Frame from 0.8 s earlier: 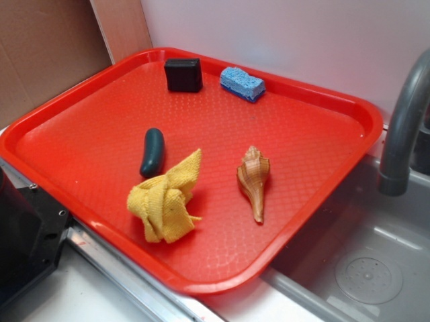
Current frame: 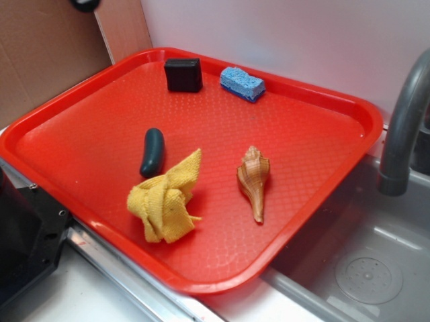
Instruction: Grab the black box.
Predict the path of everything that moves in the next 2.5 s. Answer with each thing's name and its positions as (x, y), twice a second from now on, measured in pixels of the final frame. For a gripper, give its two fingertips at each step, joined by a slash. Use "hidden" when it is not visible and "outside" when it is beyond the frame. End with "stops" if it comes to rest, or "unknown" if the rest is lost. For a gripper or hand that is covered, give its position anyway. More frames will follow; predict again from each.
black box: (183, 75) (183, 75) (183, 75) (183, 75) (170, 64) (136, 36)
robot's right gripper: outside (150, 25)/(159, 45) (184, 46)/(190, 71) (194, 54)/(197, 80) (193, 66)/(196, 83) (157, 27)/(170, 43)

